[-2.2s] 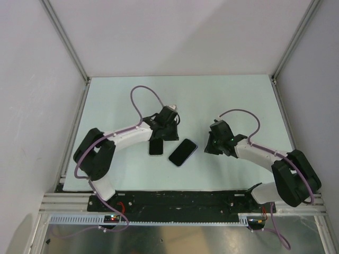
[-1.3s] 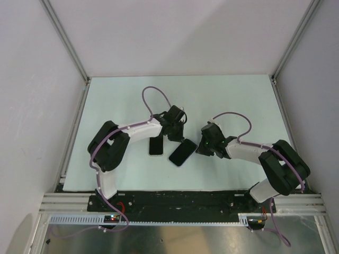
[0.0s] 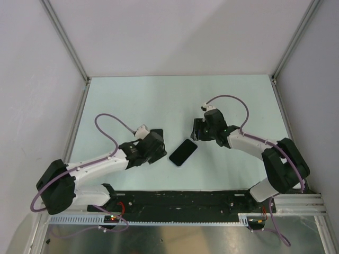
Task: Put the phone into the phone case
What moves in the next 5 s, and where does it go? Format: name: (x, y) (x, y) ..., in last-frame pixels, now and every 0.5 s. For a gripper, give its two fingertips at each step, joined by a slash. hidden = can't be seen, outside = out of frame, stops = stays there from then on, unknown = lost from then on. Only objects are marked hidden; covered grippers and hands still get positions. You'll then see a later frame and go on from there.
robot's left gripper: (159, 156)/(165, 152) (167, 158)/(174, 154) (170, 160)/(176, 156) (172, 161)/(176, 158) (173, 161)/(176, 159) (173, 161)/(176, 160) (172, 161)/(177, 160) (173, 153)/(178, 152) (180, 145)/(183, 145) (183, 146)/(184, 146) (186, 147)/(186, 147)
robot's right gripper: (192, 136)/(201, 136) (186, 137)/(197, 137) (185, 138)/(195, 139) (185, 142)/(195, 142) (186, 143)/(196, 143) (186, 143)/(196, 143) (187, 144)/(198, 145) (191, 142)/(202, 143) (198, 149)/(207, 151) (196, 151)/(201, 153) (198, 151)/(200, 152)

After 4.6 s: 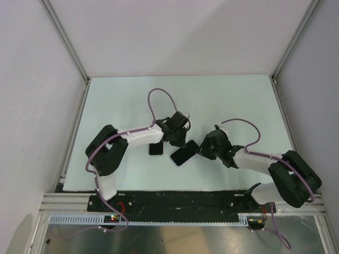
robot's left gripper: (184, 146)/(184, 146) (186, 147)/(186, 147) (179, 139)/(183, 139) (171, 136)/(176, 136) (175, 143)/(178, 143) (180, 144)/(180, 144) (182, 144)/(182, 144) (183, 144)/(183, 144) (183, 145)/(183, 145) (183, 145)/(183, 145) (182, 144)/(186, 144)
robot's right gripper: (196, 151)/(200, 153) (198, 151)/(200, 152) (195, 146)/(197, 146) (188, 134)/(194, 136) (193, 137)/(200, 140) (190, 139)/(197, 143) (188, 134)/(195, 137) (188, 133)/(195, 137) (187, 134)/(195, 137) (187, 135)/(195, 137) (189, 134)/(198, 138)

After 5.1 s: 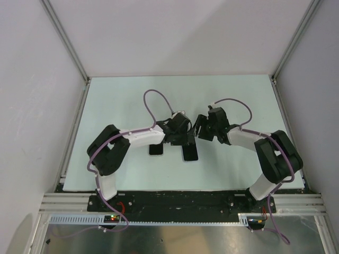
robot's left gripper: (181, 144)/(188, 143) (179, 152)/(182, 152) (187, 158)/(188, 157) (185, 157)/(188, 157) (183, 157)/(186, 156) (182, 158)/(184, 158) (185, 158)/(186, 158) stops
robot's right gripper: (189, 133)/(198, 136) (194, 143)/(203, 145) (196, 149)/(205, 152) (195, 150)/(203, 153) (194, 151)/(202, 153) (194, 151)/(202, 153) (193, 150)/(202, 152) (193, 150)/(201, 152) (193, 151)/(202, 153) (197, 151)/(206, 153) (197, 149)/(207, 151)

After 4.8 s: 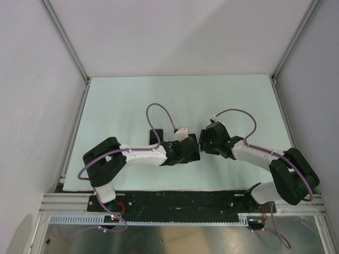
robot's left gripper: (186, 160)/(186, 160) (186, 160)/(186, 160) (186, 158)/(187, 158) (179, 151)/(182, 151) (179, 134)/(182, 134) (181, 137)/(183, 136) (183, 136)/(183, 136) (184, 136)/(184, 136) (187, 137)/(187, 137) (177, 136)/(181, 135) (180, 143)/(183, 142)
robot's right gripper: (197, 148)/(207, 150) (197, 150)/(207, 152) (196, 144)/(206, 145) (194, 139)/(205, 141) (192, 135)/(202, 137) stops

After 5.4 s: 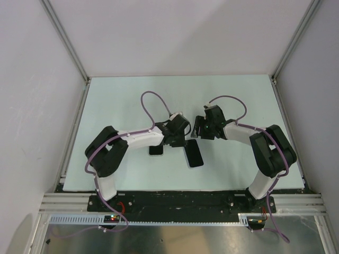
black phone in lilac case: (193, 153) (193, 153) (193, 153) (193, 153) (193, 153) (193, 153) (194, 154) (182, 154) (173, 154) (172, 153) (172, 147)
robot's left gripper: (182, 145)/(184, 145) (184, 144)/(185, 144) (184, 145)/(184, 145) (184, 146)/(184, 146) (184, 147)/(184, 147) (184, 148)/(184, 148) (202, 148)/(202, 148) (193, 148)/(193, 148) (169, 135)/(176, 134) (146, 154)/(152, 152) (145, 152)/(150, 150)
robot's right gripper: (192, 136)/(201, 137) (192, 136)/(202, 137) (192, 136)/(202, 137) (193, 137)/(202, 138) (193, 137)/(203, 139) (194, 137)/(204, 138) (202, 137)/(213, 138) (202, 133)/(213, 135) (189, 146)/(203, 146) (176, 173)/(187, 170) (176, 162)/(186, 161)

